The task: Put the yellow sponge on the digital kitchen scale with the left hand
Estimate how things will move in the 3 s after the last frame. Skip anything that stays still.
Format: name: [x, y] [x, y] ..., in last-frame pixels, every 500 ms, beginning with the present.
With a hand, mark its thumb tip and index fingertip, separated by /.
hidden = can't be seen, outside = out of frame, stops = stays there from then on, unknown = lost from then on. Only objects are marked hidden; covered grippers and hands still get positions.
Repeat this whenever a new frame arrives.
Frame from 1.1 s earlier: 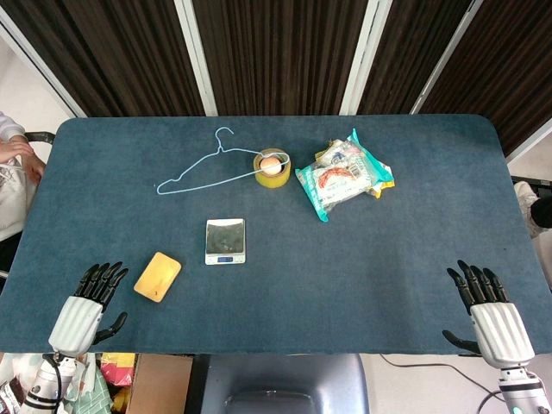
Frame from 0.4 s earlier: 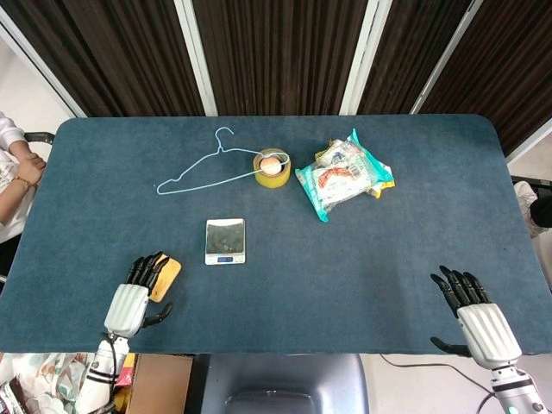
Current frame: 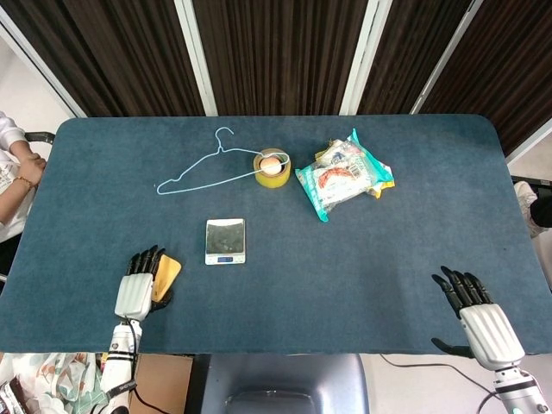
yellow sponge: [157, 277] [158, 274] [184, 247] [211, 238] stops
left robot hand: [171, 291]/[164, 249] [168, 286]/[156, 241] [193, 258]/[182, 211] [221, 250]/[213, 205] [225, 249]/[221, 206] [230, 252]/[228, 208] [190, 287]/[190, 242]

